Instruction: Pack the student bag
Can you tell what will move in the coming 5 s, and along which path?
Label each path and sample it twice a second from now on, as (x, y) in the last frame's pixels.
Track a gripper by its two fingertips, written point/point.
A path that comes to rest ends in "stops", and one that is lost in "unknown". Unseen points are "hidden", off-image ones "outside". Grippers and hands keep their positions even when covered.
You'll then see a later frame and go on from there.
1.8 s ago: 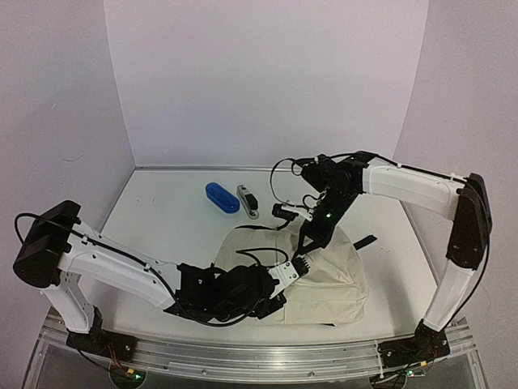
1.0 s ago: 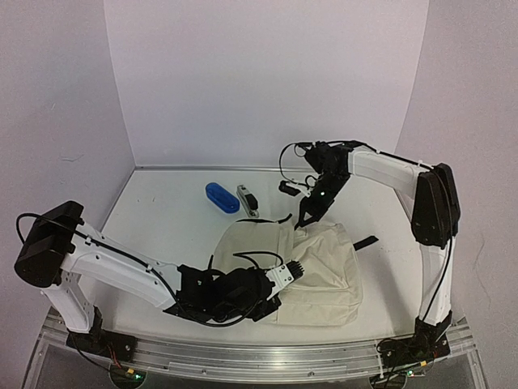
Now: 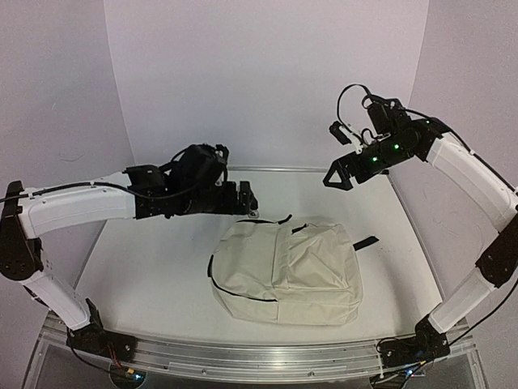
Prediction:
blue oval case: hidden (223, 198) (223, 198) (223, 198) (214, 204) (203, 210) (228, 174) (254, 148) (264, 146) (266, 141) (272, 123)
robot's left gripper: (215, 197)/(251, 198) (196, 190)/(225, 178) (203, 188)/(228, 173) (201, 207)/(224, 192) (203, 206)/(225, 192) (192, 220)/(206, 213) (215, 175)/(230, 166) (246, 150)/(260, 139) (258, 152)/(272, 141) (259, 148)/(276, 134) (250, 141)/(272, 123)
robot's right gripper: (325, 183)/(347, 171) (328, 206)/(351, 195) (343, 212)/(367, 201) (340, 218)/(363, 207) (336, 215)/(358, 205) (321, 204)/(341, 199) (301, 186)/(320, 186) (274, 165)/(295, 167) (265, 160)/(283, 163) (268, 154)/(276, 156) (275, 139)/(282, 144)

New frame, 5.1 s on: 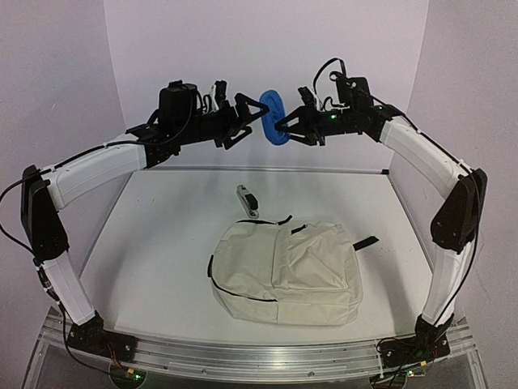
blue oval case: (274, 118) (273, 110) (270, 113) (260, 126) (245, 139) (230, 153) (221, 159) (222, 165) (228, 174) stops
robot's left gripper: (251, 130)/(268, 110) (265, 113)/(269, 95) (269, 117)/(270, 104) (255, 138)/(258, 127) (244, 157)/(250, 147) (231, 169)/(238, 160) (217, 164)/(224, 155) (219, 172)/(226, 163) (229, 171)/(237, 163) (224, 176)/(234, 168) (220, 178)/(229, 169)
robot's right gripper: (277, 128)/(282, 134) (279, 113)/(280, 122) (276, 120)/(276, 130) (291, 146)/(297, 165) (315, 229)/(329, 230) (292, 258)/(307, 255) (273, 255)/(293, 250) (298, 245)/(318, 241) (312, 237)/(328, 232) (308, 247)/(321, 242) (281, 256)/(299, 249)

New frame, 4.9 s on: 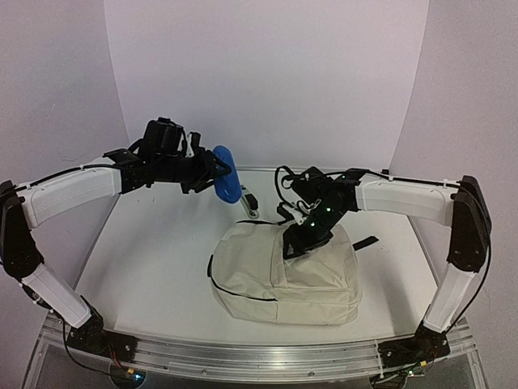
cream backpack: (286, 272) (286, 272) (289, 269) (301, 262) stops
blue oval case: (226, 174) (227, 169) (237, 181) (276, 205) (297, 227) (302, 236) (308, 235) (311, 235) (312, 238) (312, 241) (321, 244)
robot's left gripper: (220, 179)/(230, 170) (222, 173)/(231, 164) (234, 185)/(243, 177) (277, 204)/(284, 196) (295, 232)/(302, 223) (298, 240)/(304, 230) (306, 237)/(313, 228) (307, 231)/(315, 224) (289, 230)/(309, 219) (288, 222)/(295, 218) (307, 238)/(311, 237)
robot's right gripper: (285, 257)/(300, 250) (282, 255)/(293, 250) (311, 241)/(311, 241) (321, 225)/(321, 225) (326, 222)/(326, 222) (328, 221)/(328, 221) (326, 222)/(326, 222) (319, 222)/(319, 222) (316, 224)/(316, 224) stops

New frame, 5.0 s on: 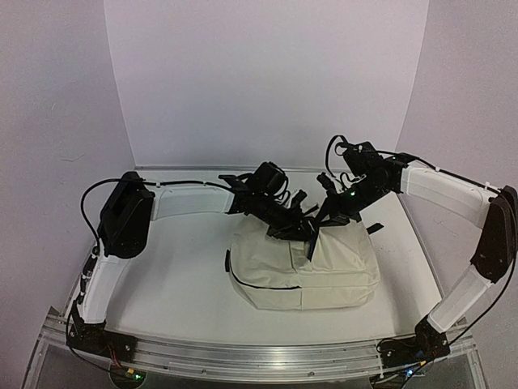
grey and black stapler: hidden hidden (248, 202) (248, 202) (248, 202) (237, 205) (227, 210) (223, 212) stops
robot's left gripper: (308, 239)/(312, 237) (311, 241)/(323, 237) (275, 209)/(298, 201) (232, 185)/(260, 169) (230, 206)/(256, 192) (234, 212)/(250, 204) (205, 234)/(215, 231) (189, 238)/(217, 231) (207, 214)/(233, 211) (211, 219)/(229, 217) (214, 221)/(229, 221)
robot's right gripper: (315, 224)/(315, 224) (317, 224)/(317, 224) (318, 235)/(319, 235) stops

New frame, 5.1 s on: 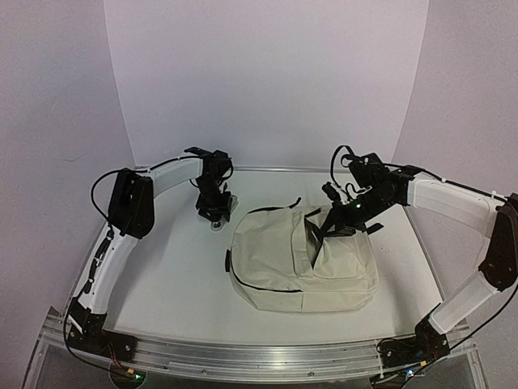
grey and black stapler: (223, 213) (218, 214) (227, 210) (236, 229) (236, 229) (236, 229) (236, 229) (233, 229) (227, 229) stops
robot's left gripper: (213, 222)/(229, 221) (212, 226)/(221, 227) (220, 212)/(230, 210) (244, 216)/(251, 214) (232, 214)/(248, 212) (227, 222)/(242, 215) (238, 218)/(252, 210) (230, 223)/(244, 214) (222, 225)/(238, 216) (214, 215)/(237, 211) (212, 233)/(233, 233)

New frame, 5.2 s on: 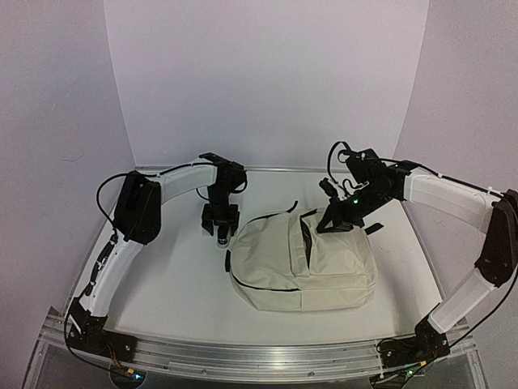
grey and black stapler: (224, 229) (212, 239) (206, 240) (214, 232) (212, 234) (192, 241) (194, 247) (197, 252) (196, 252) (196, 247) (197, 230)
robot's left gripper: (214, 236)/(233, 236) (209, 244)/(220, 245) (199, 253)/(210, 253) (221, 219)/(228, 218) (207, 229)/(216, 228) (185, 239)/(194, 238) (188, 256)/(197, 255) (192, 263)/(207, 261) (189, 254)/(204, 252) (192, 258)/(200, 257) (200, 225)/(209, 222)

